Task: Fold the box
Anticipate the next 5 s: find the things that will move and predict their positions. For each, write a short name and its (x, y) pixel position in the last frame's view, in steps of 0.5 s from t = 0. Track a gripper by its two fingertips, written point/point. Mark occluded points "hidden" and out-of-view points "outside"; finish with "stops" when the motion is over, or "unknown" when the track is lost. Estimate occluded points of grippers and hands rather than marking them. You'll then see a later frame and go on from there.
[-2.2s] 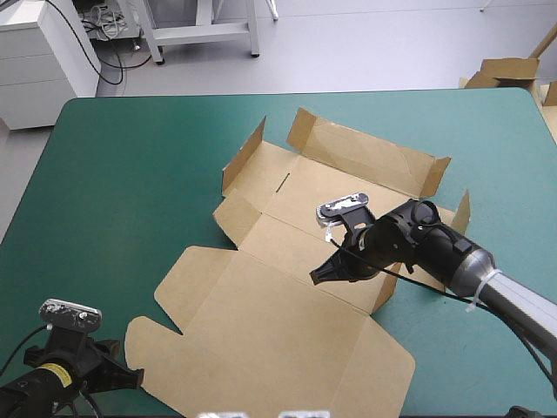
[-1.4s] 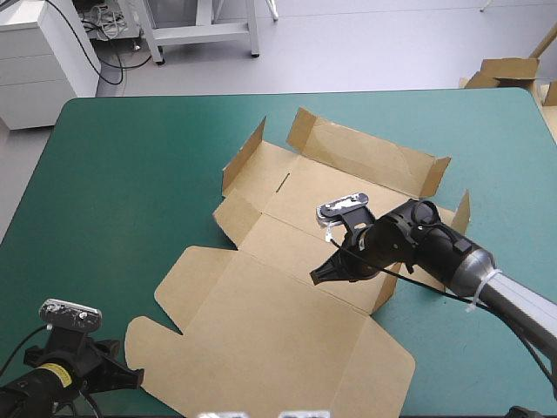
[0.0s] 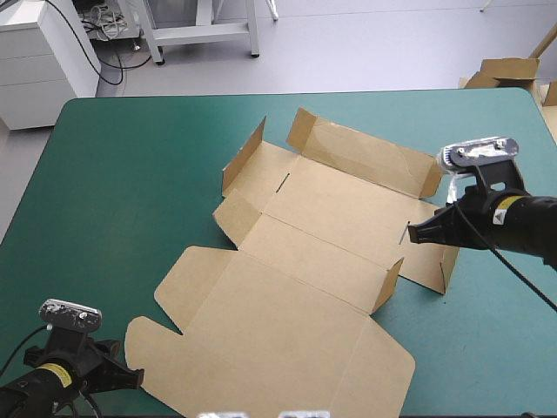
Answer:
brown cardboard box: (296, 277) (296, 277) (296, 277) (296, 277) (296, 277) (296, 277) (296, 277) (296, 277) (299, 275) (309, 270) (319, 265)
right gripper: (436, 217)/(439, 212) (439, 239)/(442, 235) (442, 239)/(444, 234) (444, 238)/(447, 233) (431, 238)/(450, 230) (414, 266)/(436, 266) (392, 288)/(419, 295) (377, 287)/(406, 293) (382, 283)/(393, 286) (383, 255)/(392, 255) (385, 227)/(390, 225)

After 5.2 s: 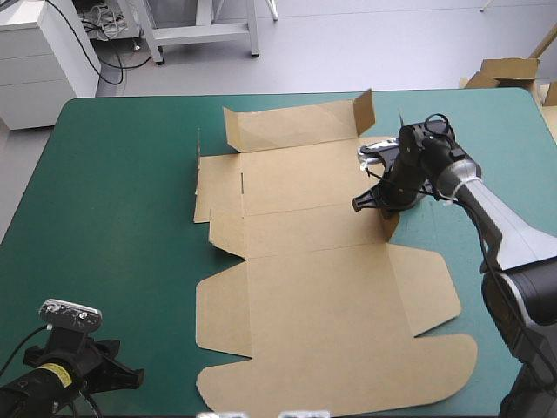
brown cardboard box: (322, 263) (297, 276) (273, 288) (256, 294) stops
left gripper: (106, 344)/(113, 346) (106, 344)/(113, 346) (106, 344)/(113, 346) (106, 344)/(113, 346) (106, 344)/(113, 346) (106, 344)/(113, 346) (106, 344)/(113, 346) (109, 343)/(116, 345) (108, 281)/(115, 283) (70, 253)/(70, 266) (33, 226)/(26, 250)
right gripper: (386, 218)/(390, 215) (338, 217)/(341, 213) (291, 216)/(292, 212) (259, 214)/(259, 209) (258, 213)/(258, 206) (287, 190)/(293, 172) (413, 176)/(428, 165) (480, 288)/(490, 280) (473, 306)/(476, 301) stops

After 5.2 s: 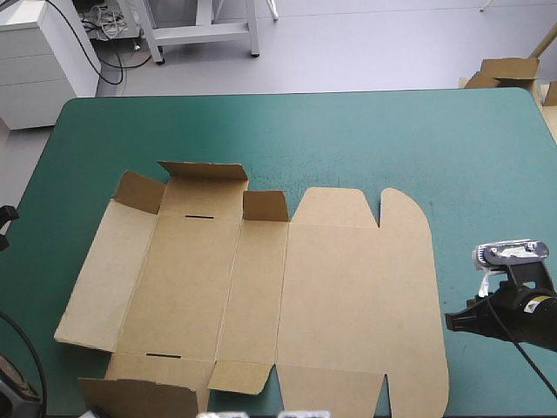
brown cardboard box: (256, 295) (256, 295) (256, 295) (256, 295) (256, 295) (257, 295) (254, 296) (254, 290) (265, 273) (302, 284) (313, 290)
left gripper: (17, 214)/(8, 243) (20, 218)/(19, 242) (70, 255)/(47, 269) (106, 288)/(80, 298) (121, 290)/(91, 300) (116, 294)/(101, 300) (107, 296)/(103, 299) (124, 261)/(121, 265) (167, 188)/(165, 192) (242, 180)/(242, 185) (266, 180)/(266, 185)

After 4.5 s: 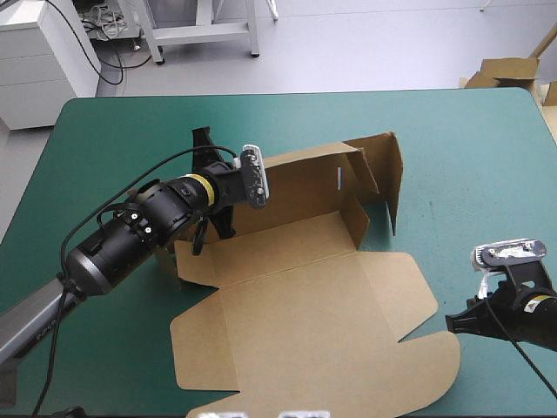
brown cardboard box: (301, 284) (312, 290) (320, 287) stops
left gripper: (240, 180)/(240, 185) (265, 180)/(265, 185) (278, 181)/(278, 187) (278, 186)/(277, 195) (278, 185)/(277, 198) (275, 180)/(274, 209) stops
right gripper: (468, 306)/(472, 300) (468, 306)/(472, 300) (467, 304)/(471, 299) (464, 291)/(473, 286) (454, 279)/(473, 275) (438, 264)/(470, 264) (445, 158)/(455, 134) (419, 137)/(421, 108) (409, 156)/(405, 128) (417, 187)/(409, 163) (414, 232)/(407, 207)

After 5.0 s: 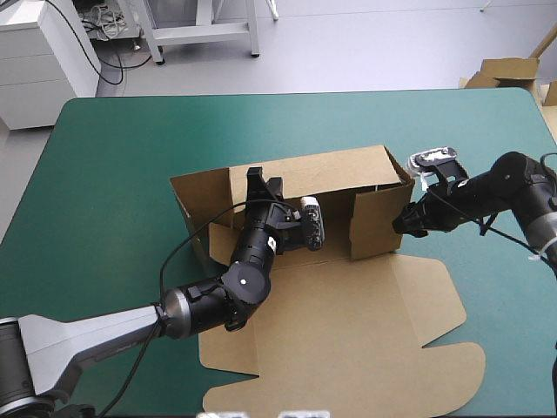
brown cardboard box: (321, 287) (323, 287) (323, 287) (317, 284) (314, 284) (310, 285) (309, 290) (311, 303) (319, 297) (323, 288) (323, 286)
left gripper: (276, 179)/(275, 208) (278, 179)/(278, 209) (278, 179)/(278, 209) (269, 177)/(270, 207) (273, 178)/(273, 207) (304, 194)/(301, 225) (309, 209)/(305, 239) (186, 171)/(212, 192) (56, 159)/(101, 167) (33, 178)/(68, 187) (49, 196)/(74, 213)
right gripper: (414, 234)/(406, 209) (397, 225)/(387, 211) (388, 220)/(382, 210) (380, 207)/(376, 200) (376, 205)/(373, 198) (373, 205)/(370, 198) (376, 209)/(372, 202) (385, 230)/(385, 224) (383, 221)/(390, 219) (382, 202)/(399, 201) (387, 192)/(414, 189)

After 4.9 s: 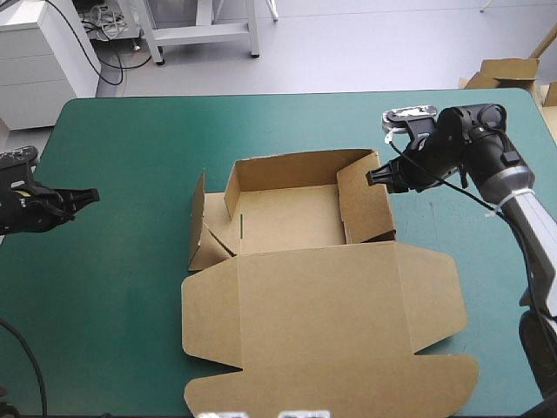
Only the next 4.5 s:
brown cardboard box: (323, 286) (323, 286) (334, 289) (339, 279) (344, 269) (349, 251) (318, 242) (286, 250) (262, 262) (248, 269)
left gripper: (48, 195)/(73, 212) (58, 205)/(85, 227) (64, 205)/(87, 228) (91, 208)/(93, 227) (118, 212)/(99, 227) (140, 208)/(109, 223) (147, 194)/(117, 213) (155, 192)/(125, 212) (172, 196)/(141, 217) (168, 210)/(147, 224)
right gripper: (389, 191)/(416, 188) (373, 206)/(395, 200) (376, 206)/(384, 202) (390, 193)/(397, 190) (404, 181)/(410, 178) (429, 163)/(435, 161) (407, 158)/(413, 155) (349, 164)/(355, 161) (318, 173)/(324, 171) (299, 180)/(305, 177)

